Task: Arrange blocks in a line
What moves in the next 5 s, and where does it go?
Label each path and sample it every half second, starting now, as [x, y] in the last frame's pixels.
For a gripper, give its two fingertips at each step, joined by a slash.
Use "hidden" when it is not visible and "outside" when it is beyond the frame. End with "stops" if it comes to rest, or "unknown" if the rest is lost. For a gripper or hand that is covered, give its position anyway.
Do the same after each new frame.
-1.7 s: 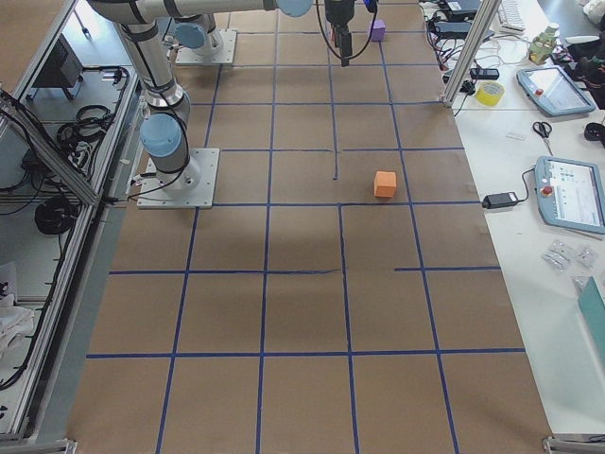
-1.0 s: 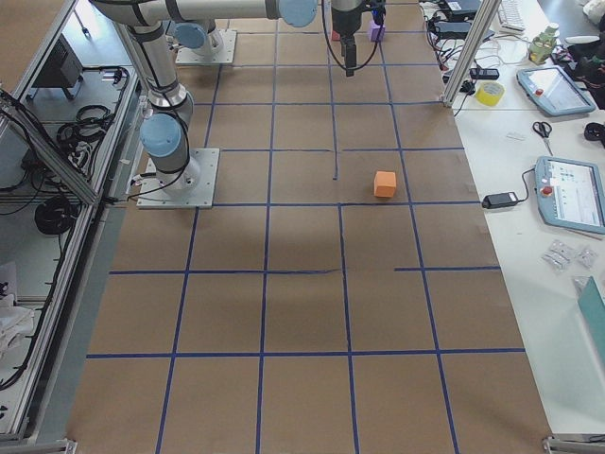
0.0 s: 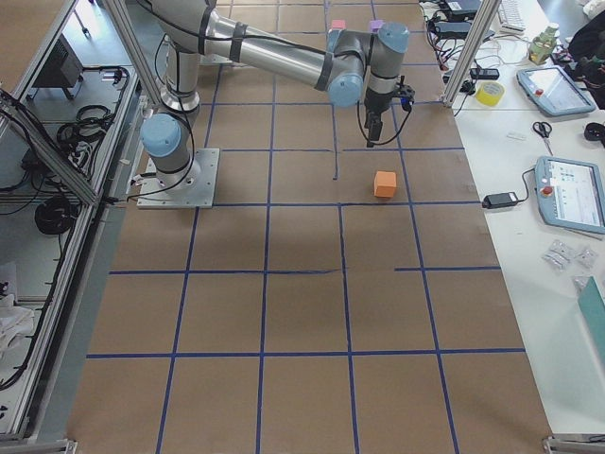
orange block: [385, 184] [385, 184] [385, 184] [385, 184] [385, 184] [385, 177] [386, 153] [387, 129] [380, 106] [374, 93] [371, 93]
robot's right gripper: [368, 129]/[369, 147] [384, 160]/[385, 179] [391, 168]/[392, 188] [388, 173]/[388, 193] [386, 178]/[387, 193] [389, 175]/[389, 187] [391, 147]/[394, 159] [386, 114]/[391, 124] [377, 91]/[381, 100] [371, 86]/[373, 96] [368, 87]/[370, 96]

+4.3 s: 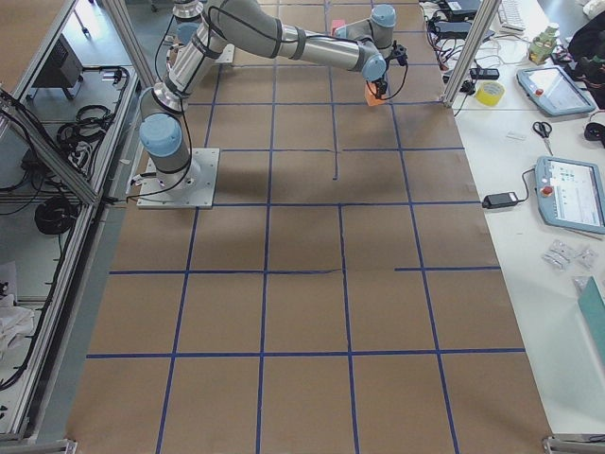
robot's left gripper: outside outside outside outside outside outside outside outside outside/[348, 2] [356, 23]/[358, 35] [364, 50]/[367, 62]
robot's right gripper: [373, 87]/[376, 97] [369, 87]/[371, 96] [368, 87]/[369, 96] [368, 88]/[369, 97] [368, 88]/[369, 97] [368, 88]/[369, 99] [370, 80]/[371, 95] [365, 68]/[367, 83] [348, 57]/[350, 72] [329, 55]/[329, 71] [341, 46]/[339, 63]

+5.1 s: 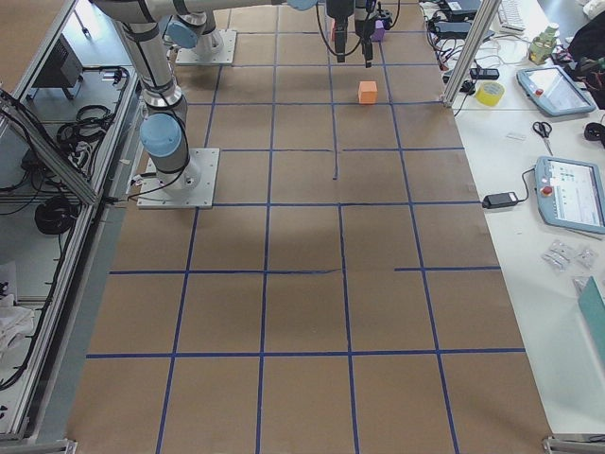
orange block: [368, 92] [368, 92] [368, 92] [367, 92] [366, 92] [367, 90] [369, 83] [370, 69] [370, 43] [368, 29] [365, 27]
robot's left gripper: [365, 54]/[369, 67] [371, 71]/[376, 83] [370, 79]/[375, 91] [371, 80]/[375, 92] [374, 79]/[378, 91] [367, 83]/[370, 96] [365, 88]/[367, 96] [370, 61]/[372, 69] [370, 32]/[372, 39] [362, 22]/[362, 28] [360, 19]/[359, 25]

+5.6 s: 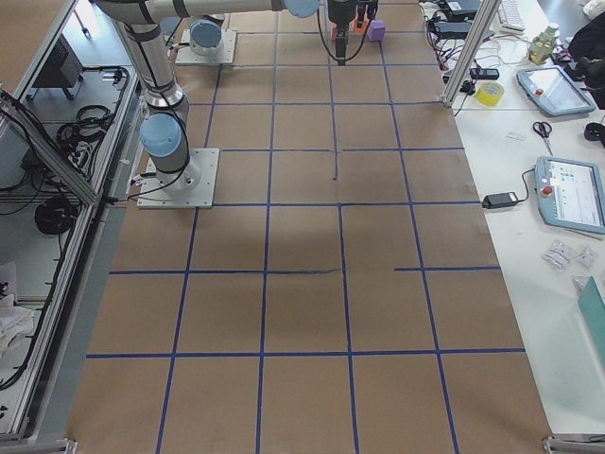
robot's left gripper: [359, 22]/[359, 28] [358, 24]/[358, 30] [357, 27]/[357, 33] [357, 28]/[357, 34] [356, 29]/[356, 35] [356, 28]/[356, 34] [356, 28]/[357, 34] [356, 29]/[357, 35] [356, 27]/[357, 34] [356, 16]/[357, 26] outside/[350, 7]

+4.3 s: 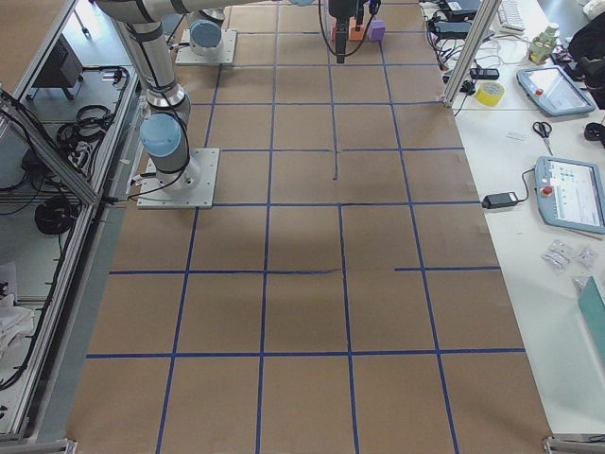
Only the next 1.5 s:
robot's left gripper: [356, 21]/[357, 31] [354, 6]/[354, 17] outside outside

